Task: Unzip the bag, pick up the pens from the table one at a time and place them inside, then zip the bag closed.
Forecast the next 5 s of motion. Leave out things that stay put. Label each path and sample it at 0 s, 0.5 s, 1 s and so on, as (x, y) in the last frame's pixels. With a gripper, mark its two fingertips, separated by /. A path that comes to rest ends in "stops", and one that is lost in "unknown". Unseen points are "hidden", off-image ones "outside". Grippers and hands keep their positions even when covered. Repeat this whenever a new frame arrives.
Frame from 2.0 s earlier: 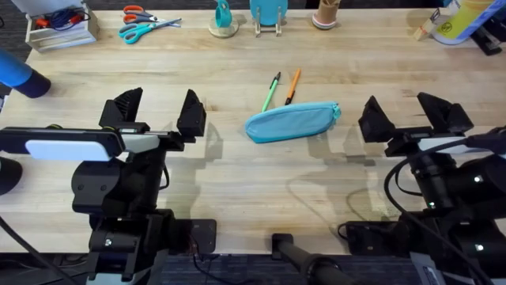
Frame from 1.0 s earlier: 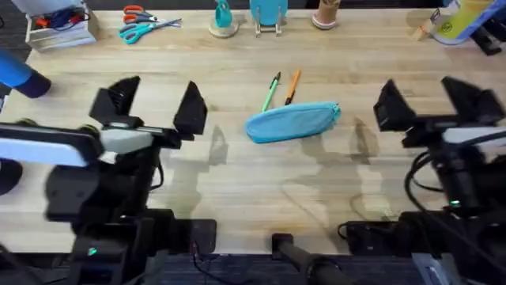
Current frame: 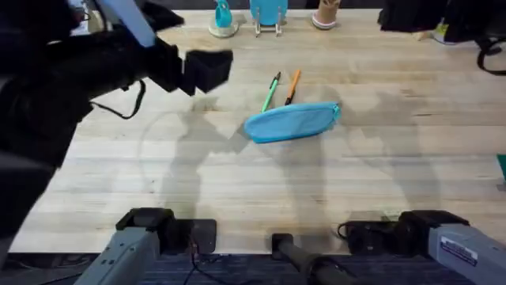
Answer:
robot's left gripper: (185, 21)/(227, 48) (230, 69)/(251, 108) (232, 65)/(252, 107) (229, 74)/(248, 115) (242, 96)/(250, 131) (256, 102)/(258, 134) (263, 110)/(264, 127) (264, 118)/(264, 118) stops
robot's right gripper: (384, 15)/(432, 10) (366, 56)/(406, 40) (367, 51)/(407, 32) (367, 50)/(407, 32) (367, 48)/(408, 30) (367, 49)/(408, 29) (367, 49)/(408, 29) (367, 49)/(408, 30) (364, 69)/(401, 64) (363, 79)/(399, 81) (356, 88)/(391, 90)

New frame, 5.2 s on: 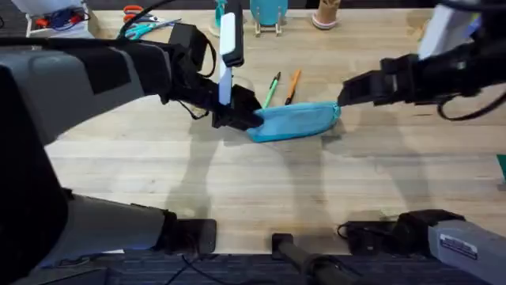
robot's right gripper: (342, 100)/(375, 101) (321, 108)/(351, 108) (318, 112)/(344, 113) (323, 109)/(338, 109) (330, 115)/(333, 115) (331, 117)/(331, 117) (334, 100)/(334, 100) (340, 83)/(340, 83) (340, 78)/(344, 78) (329, 68)/(363, 69) (334, 67)/(371, 67)

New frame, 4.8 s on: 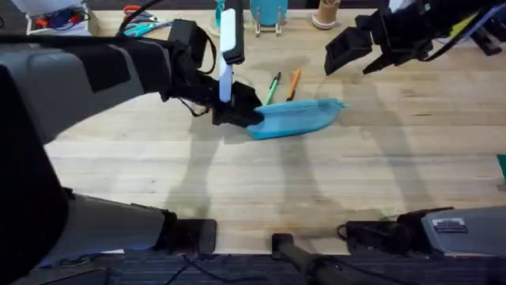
robot's right gripper: (329, 69)/(364, 69) (351, 61)/(392, 57) (377, 73)/(415, 43) (382, 69)/(418, 32) (369, 70)/(395, 32) (409, 68)/(428, 35) (404, 84)/(414, 47) (399, 93)/(407, 53) (399, 104)/(404, 65) (381, 112)/(379, 79) (356, 113)/(351, 82)

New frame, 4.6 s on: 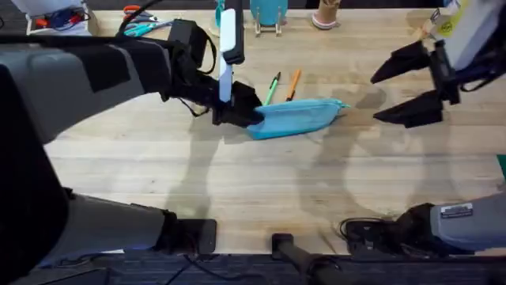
robot's right gripper: (376, 112)/(373, 81) (354, 113)/(348, 84) (339, 114)/(334, 91) (340, 112)/(337, 98) (339, 106)/(339, 105) (343, 106)/(343, 106) (340, 96)/(340, 96) (326, 99)/(326, 99) (302, 94)/(302, 94) (284, 89)/(284, 89) (283, 88)/(283, 88)

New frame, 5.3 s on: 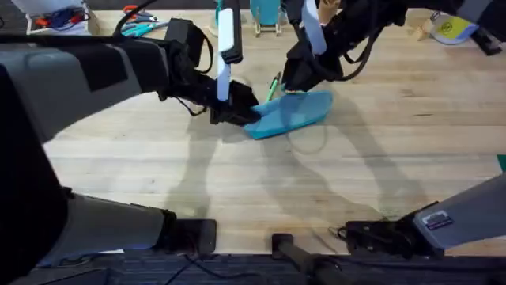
robot's left gripper: (262, 114)/(262, 114) (262, 114)/(262, 114) (262, 114)/(262, 114) (263, 114)/(263, 114) (263, 114)/(263, 114) (263, 114)/(263, 114) (262, 104)/(265, 135) (254, 90)/(256, 123) (228, 68)/(244, 110) (203, 80)/(233, 117) (203, 80)/(233, 117)
robot's right gripper: (282, 85)/(282, 85) (275, 92)/(275, 92) (264, 95)/(264, 95) (259, 107)/(254, 88) (271, 126)/(260, 90) (294, 98)/(290, 59) (298, 93)/(294, 55) (299, 94)/(295, 56) (299, 94)/(295, 56) (303, 92)/(300, 52) (325, 65)/(325, 65)

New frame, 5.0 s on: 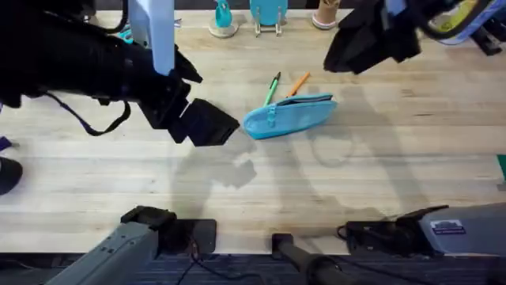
robot's right gripper: (325, 65)/(325, 65) (338, 69)/(338, 69) (333, 75)/(333, 75) (327, 79)/(327, 79) (312, 92)/(312, 92) (307, 96)/(307, 96) (303, 103)/(303, 103) (309, 121)/(297, 91) (309, 120)/(296, 91) (308, 118)/(299, 87) (297, 87)/(306, 55)

